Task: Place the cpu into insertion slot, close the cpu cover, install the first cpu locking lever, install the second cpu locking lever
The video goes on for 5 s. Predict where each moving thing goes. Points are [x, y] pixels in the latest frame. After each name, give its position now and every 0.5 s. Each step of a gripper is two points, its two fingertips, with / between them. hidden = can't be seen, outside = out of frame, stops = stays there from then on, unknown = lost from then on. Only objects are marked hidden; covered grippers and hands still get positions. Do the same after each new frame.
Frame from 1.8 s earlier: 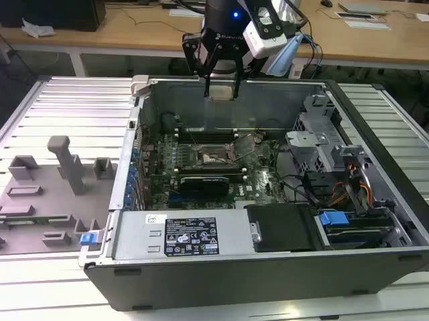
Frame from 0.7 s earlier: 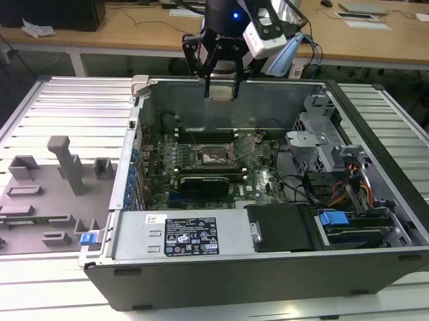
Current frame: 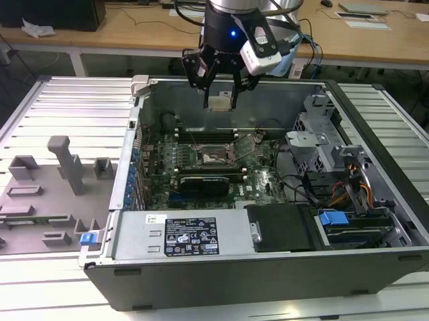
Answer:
silver CPU chip: [220, 104] [219, 109] [219, 112] [219, 112] [220, 112] [220, 113] [220, 113] [221, 114] stops
gripper: [231, 108]/[208, 108] [230, 114]/[207, 113] [230, 116]/[208, 114] [231, 116]/[208, 114] [232, 118]/[210, 113] [232, 119]/[211, 112] [233, 120]/[213, 112] [233, 121]/[214, 112] [233, 122]/[215, 112] [233, 124]/[217, 112] [233, 125]/[219, 113]

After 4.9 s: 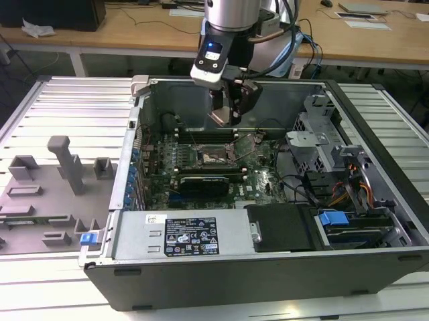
silver CPU chip: [222, 116] [222, 119] [223, 122] [223, 124] [223, 127] [223, 132] [223, 136] [221, 139] [220, 142] [218, 145] [217, 147]
gripper: [233, 125]/[219, 113] [232, 127]/[220, 113] [232, 129]/[222, 115] [230, 133]/[224, 119] [229, 138]/[224, 124] [228, 142]/[224, 128] [227, 147]/[223, 132] [226, 150]/[222, 135] [224, 152]/[221, 138] [222, 154]/[219, 139] [220, 155]/[217, 141]

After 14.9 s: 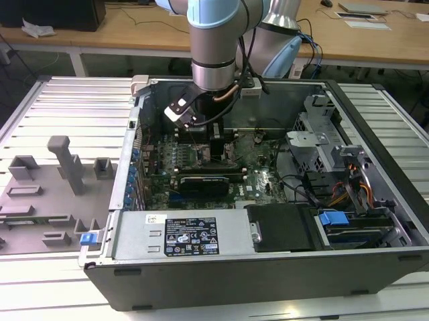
gripper: [216, 162]/[214, 146] [216, 161]/[214, 147] [215, 158]/[215, 152] [215, 155]/[215, 155] [215, 153]/[215, 152] [216, 146]/[216, 146] [217, 143]/[217, 143] [217, 143]/[217, 143] [217, 143]/[217, 143] [217, 140]/[217, 140] [217, 138]/[217, 138]

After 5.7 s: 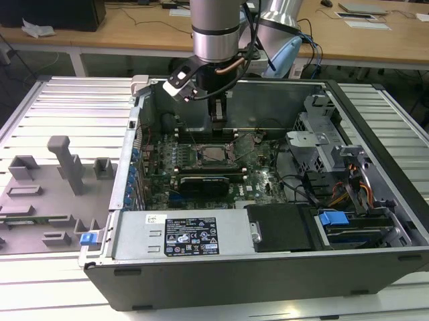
gripper: [218, 137]/[218, 137] [220, 137]/[220, 137] [222, 137]/[222, 137] [224, 137]/[224, 137] [227, 137]/[227, 137] [231, 137]/[231, 137] [235, 137]/[235, 137] [241, 137]/[241, 137] [244, 137]/[244, 137] [247, 137]/[246, 137] [249, 137]/[249, 137]

